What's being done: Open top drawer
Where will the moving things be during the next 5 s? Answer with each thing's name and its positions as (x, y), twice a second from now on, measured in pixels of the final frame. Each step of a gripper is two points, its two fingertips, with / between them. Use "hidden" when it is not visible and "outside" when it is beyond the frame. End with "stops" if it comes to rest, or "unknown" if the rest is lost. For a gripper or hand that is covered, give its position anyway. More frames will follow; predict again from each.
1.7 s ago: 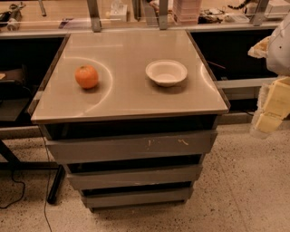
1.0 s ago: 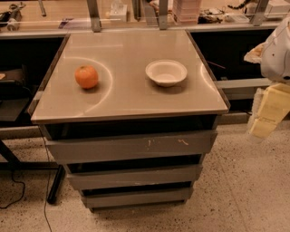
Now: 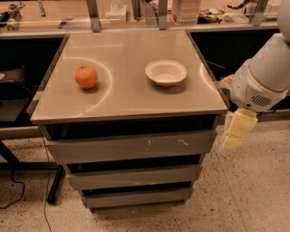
gray wooden drawer: (131, 111) (131, 111) (131, 111) (131, 111) (131, 111) (131, 111) (131, 111) (131, 111) (131, 112) (131, 117) (132, 125)
robot gripper with yellow fingers: (219, 84)/(225, 153) (205, 108)/(206, 177) (194, 124)/(191, 188) (186, 133)/(181, 190) (184, 132)/(179, 184) (184, 131)/(179, 179) (185, 128)/(180, 175) (184, 130)/(181, 178) (184, 132)/(183, 182) (186, 135)/(185, 185) (191, 143)/(197, 195)

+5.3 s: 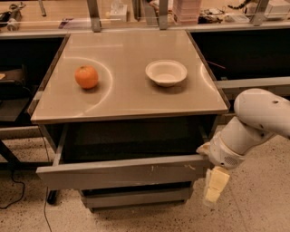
gray wooden drawer: (132, 132) (133, 136) (133, 140) (133, 140) (133, 140) (133, 140) (133, 145) (133, 152) (134, 158) (134, 163) (134, 168)
robot gripper with yellow fingers: (197, 151)/(208, 204) (201, 155)/(215, 211) (204, 159)/(221, 217) (200, 159)/(217, 216) (196, 159)/(213, 216) (191, 160)/(209, 217) (191, 163)/(208, 223) (192, 170)/(211, 229) (200, 178)/(222, 230) (202, 182)/(226, 230) (210, 188)/(235, 230)

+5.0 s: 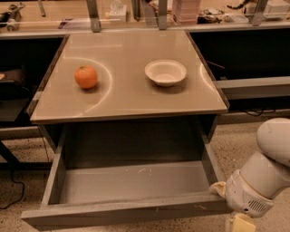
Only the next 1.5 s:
robot gripper with yellow fingers: (210, 188)/(235, 230) (213, 193)/(241, 230) (213, 193)/(241, 230) (253, 192)/(278, 230)

